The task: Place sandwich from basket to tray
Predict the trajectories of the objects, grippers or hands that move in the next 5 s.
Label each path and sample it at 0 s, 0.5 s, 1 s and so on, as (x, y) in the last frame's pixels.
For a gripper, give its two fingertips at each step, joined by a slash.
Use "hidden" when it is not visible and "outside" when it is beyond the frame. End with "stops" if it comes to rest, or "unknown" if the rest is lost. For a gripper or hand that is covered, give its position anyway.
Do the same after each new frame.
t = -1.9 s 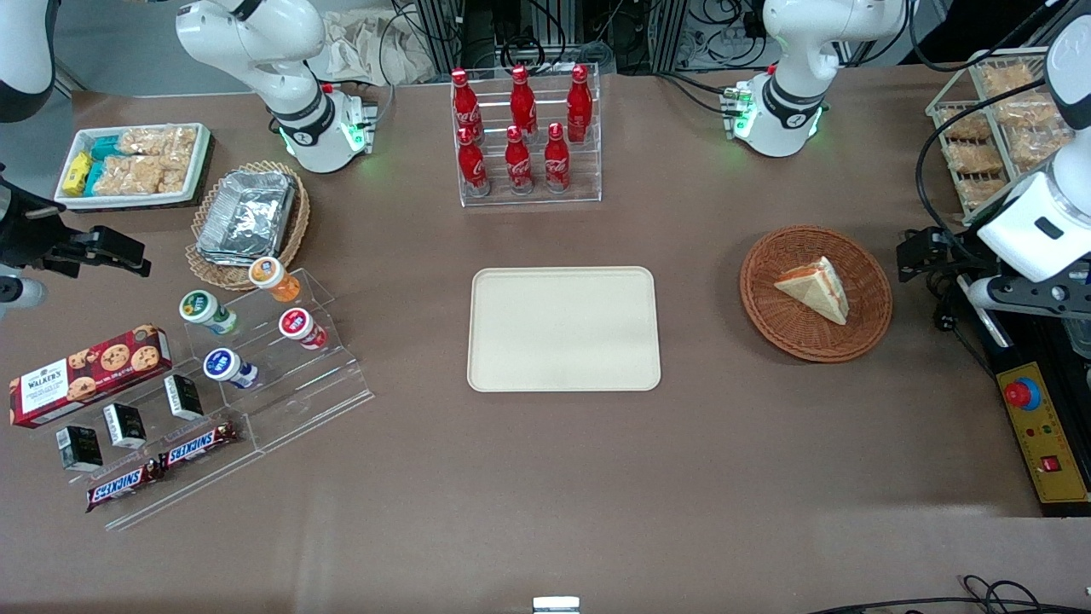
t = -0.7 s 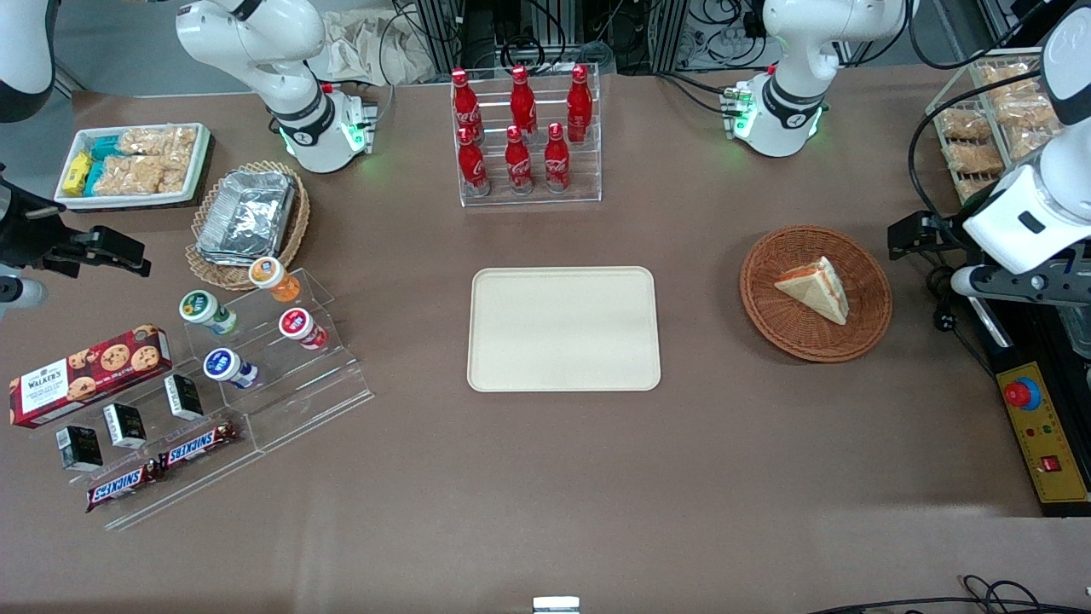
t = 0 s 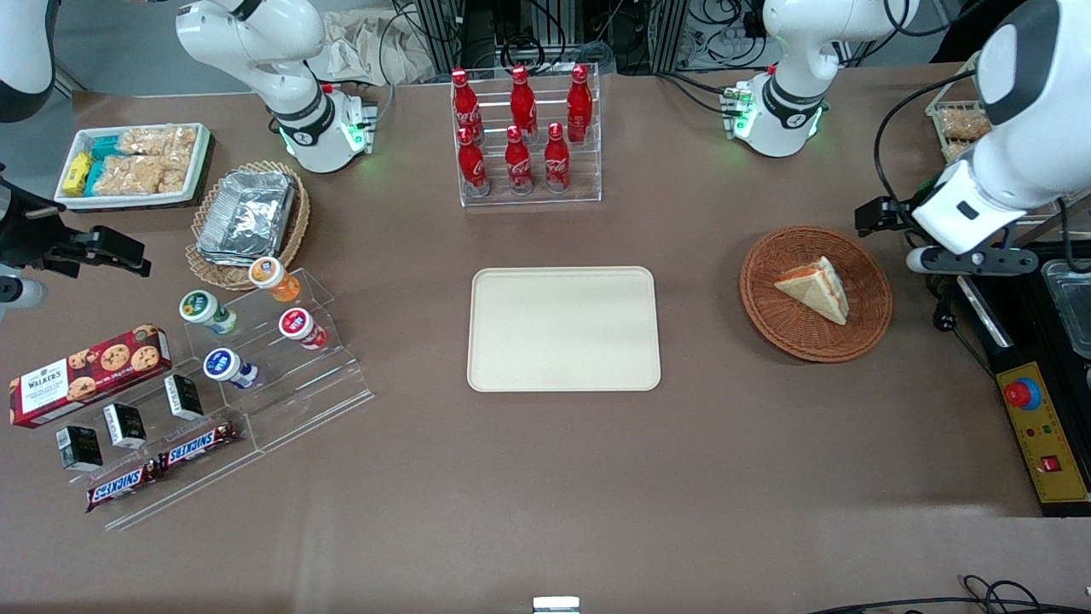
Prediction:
triangular sandwich: (817, 288) (817, 288) (817, 288) (817, 288) (817, 288) (817, 288) (817, 288) (817, 288) (821, 287) (848, 282) (876, 277)
gripper: (863, 231)/(925, 232) (842, 229)/(898, 229) (838, 246)/(886, 239) (820, 269)/(857, 245) (802, 290)/(825, 255) (802, 288)/(822, 252) (799, 289)/(818, 253) (802, 293)/(820, 257) (806, 286)/(813, 270) (814, 282)/(821, 269) (857, 266)/(867, 253)

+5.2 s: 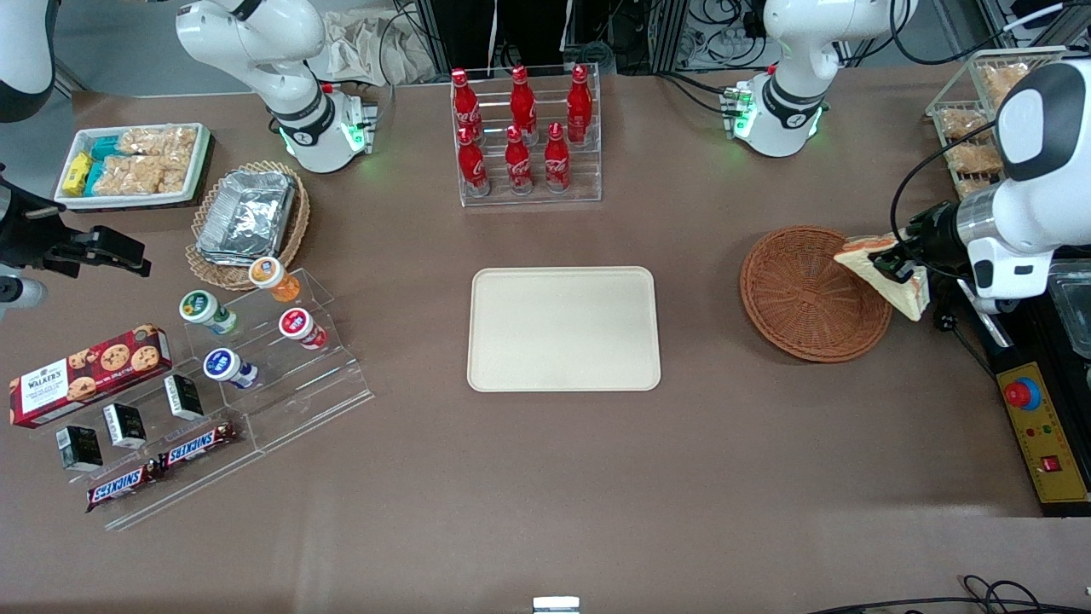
triangular sandwich: (888, 275) (809, 287) (732, 303) (668, 333) (644, 336) (638, 335) hidden hidden (638, 334) stops
gripper: (873, 262)/(884, 248) (807, 260)/(823, 250) (721, 278)/(739, 272) (658, 304)/(674, 301) (640, 315)/(656, 314) (631, 312)/(646, 311) (627, 315)/(654, 313) (622, 324)/(669, 319) (665, 329)/(717, 319) (753, 327)/(811, 320) (823, 310)/(884, 307)

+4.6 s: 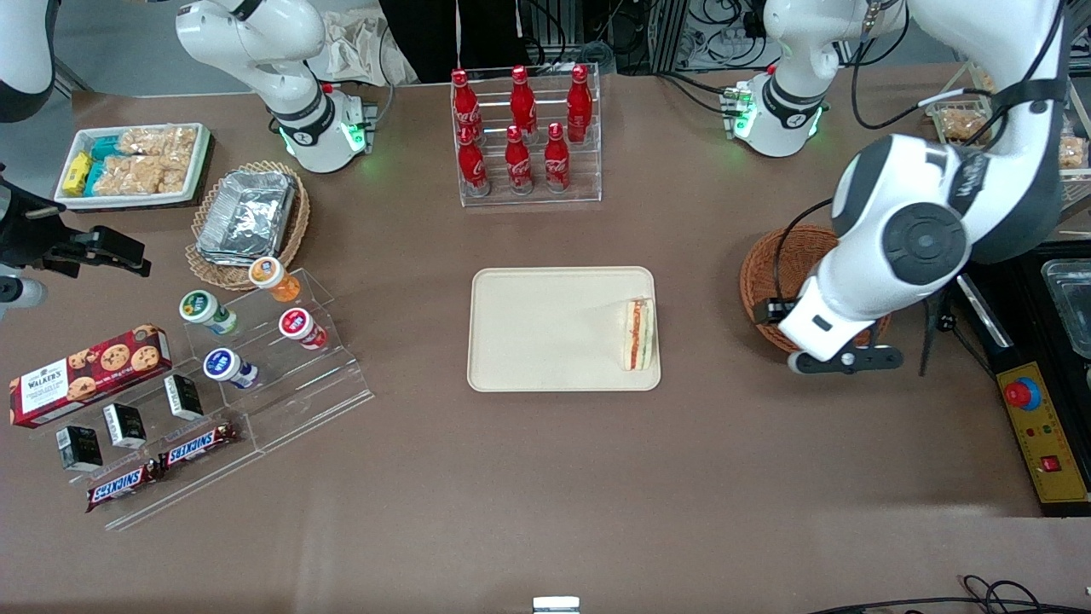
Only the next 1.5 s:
gripper: (769, 322)/(828, 317) (851, 303)/(913, 301) (950, 279)/(1018, 281) (973, 278)/(1045, 280)

